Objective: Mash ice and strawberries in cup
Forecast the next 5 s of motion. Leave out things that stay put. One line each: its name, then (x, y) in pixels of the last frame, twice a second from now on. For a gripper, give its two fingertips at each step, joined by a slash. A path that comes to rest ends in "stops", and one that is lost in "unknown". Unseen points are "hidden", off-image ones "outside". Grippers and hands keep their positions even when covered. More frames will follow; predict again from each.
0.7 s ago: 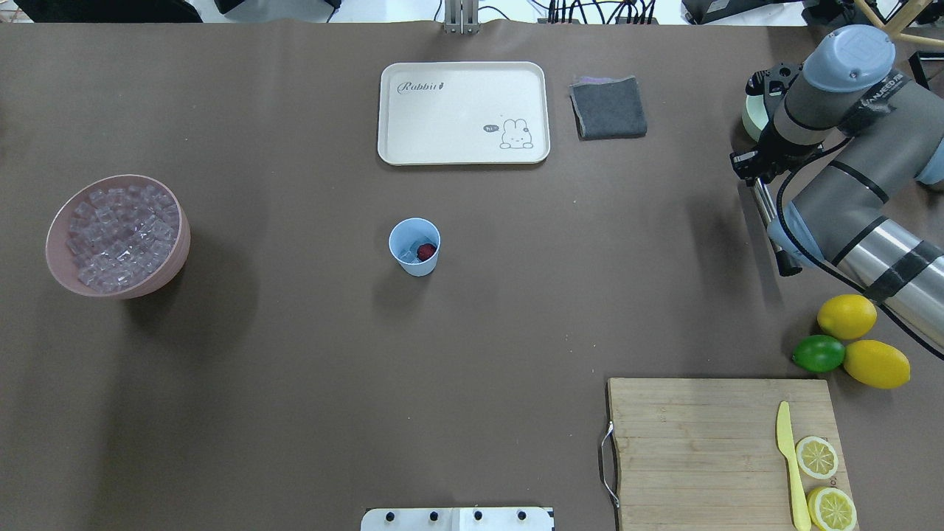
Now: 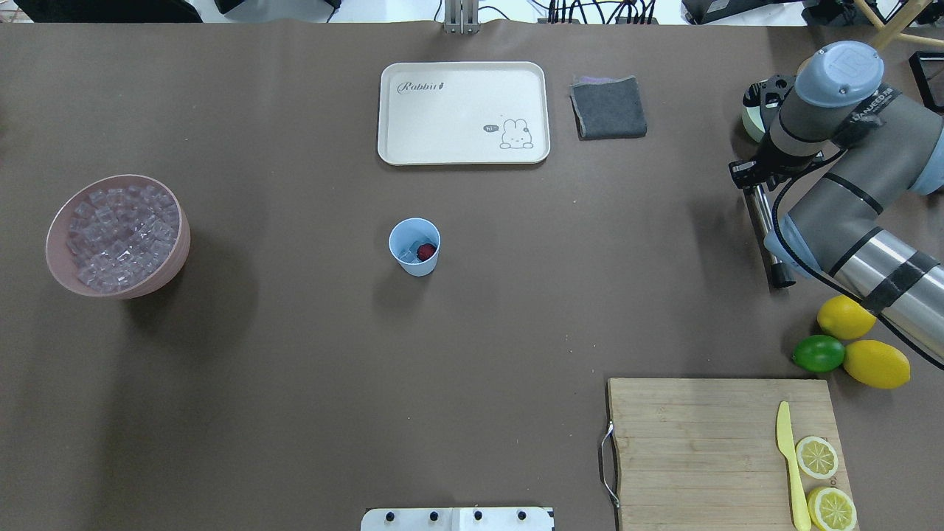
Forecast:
robot's right gripper: (747, 192)/(764, 189) (731, 187)/(782, 178) (746, 149)/(802, 137) (817, 135)/(875, 125) (926, 146)/outside outside outside outside outside outside outside

